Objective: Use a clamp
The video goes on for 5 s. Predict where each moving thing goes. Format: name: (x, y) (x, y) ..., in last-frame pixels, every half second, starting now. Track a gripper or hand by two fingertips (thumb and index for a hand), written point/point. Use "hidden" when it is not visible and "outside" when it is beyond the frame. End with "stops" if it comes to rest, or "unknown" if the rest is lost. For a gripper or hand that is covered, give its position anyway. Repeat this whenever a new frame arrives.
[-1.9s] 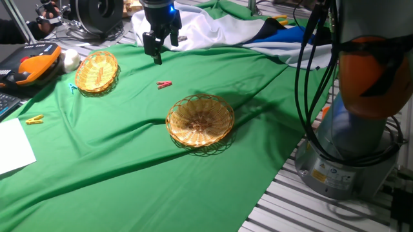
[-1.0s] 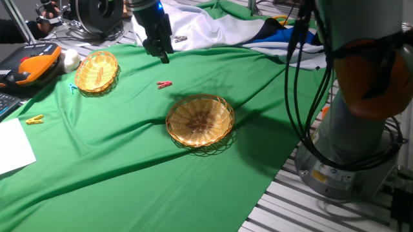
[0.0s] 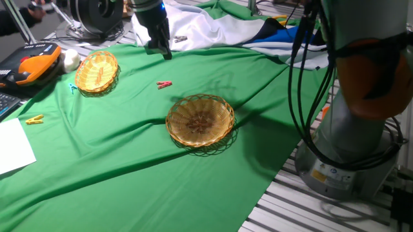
operator's hand: (40, 8)/(47, 4) (27, 1)/(34, 1) (24, 3)/(29, 1) (21, 6)/(27, 2) (25, 7)/(32, 2) (28, 8)/(36, 3) (30, 8)/(38, 3) (28, 8)/(35, 4) (25, 4)/(32, 1) (27, 3)/(34, 1) (31, 3)/(38, 1)
gripper: (169, 57)/(169, 57) (169, 57)/(169, 57) (168, 58)/(168, 58) (157, 65)/(157, 65) (152, 68)/(152, 68) (155, 73)/(155, 73) (156, 76)/(156, 75) stops

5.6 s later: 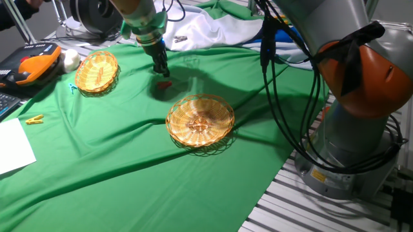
operator's hand: (35, 3)/(43, 1) (37, 3)/(45, 1) (36, 5)/(45, 2) (35, 5)/(44, 2) (33, 3)/(41, 1) (29, 6)/(36, 3) (30, 6)/(37, 3) (31, 6)/(38, 3) (31, 6)/(38, 3) (28, 5)/(35, 2) (26, 6)/(33, 2)
gripper: (166, 76)/(167, 74) (169, 77)/(169, 76) (171, 82)/(171, 80) (170, 82)/(171, 80) (164, 78)/(164, 77) (157, 84)/(158, 80) (158, 88)/(160, 79) (159, 87)/(160, 82) (159, 86)/(159, 84) (157, 86)/(158, 84) (157, 91)/(158, 90)

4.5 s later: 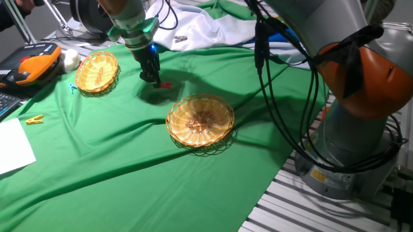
red clothespin: (164, 85) (163, 91) (164, 96) (163, 100) (162, 98) (162, 97) (162, 97) stops
operator's hand: (28, 5)/(35, 2) (26, 6)/(33, 2) (25, 6)/(31, 2) (23, 6)/(30, 2) (21, 5)/(28, 1) stops
gripper: (157, 86)/(158, 84) (157, 91)/(158, 89) (157, 98)/(159, 97) (156, 100)/(158, 98) (154, 98)/(156, 97) (154, 97)/(155, 96) (154, 97)/(155, 96) (154, 97)/(154, 96) (154, 97)/(155, 96) (154, 97)/(155, 96) (157, 96)/(158, 94)

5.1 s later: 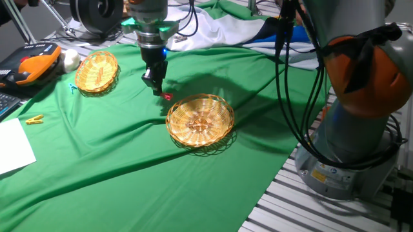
red clothespin: (166, 96) (166, 94) (166, 96) (167, 100) (167, 103) (167, 105) (167, 108) stops
gripper: (157, 95)/(159, 93) (158, 93)/(159, 91) (158, 94)/(159, 92) (159, 97)/(161, 95) (160, 97)/(162, 95) (160, 100)/(163, 98) stops

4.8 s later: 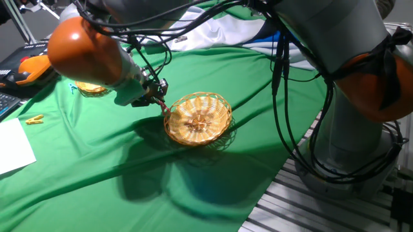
gripper: (159, 102)/(162, 101) (160, 102)/(162, 100) (160, 102)/(162, 100) (160, 101)/(163, 100) (161, 102)/(163, 101) (162, 104)/(164, 102) (159, 106)/(166, 100) (154, 108)/(169, 96) (153, 104)/(166, 94) (151, 94)/(160, 87) (154, 81)/(154, 81)

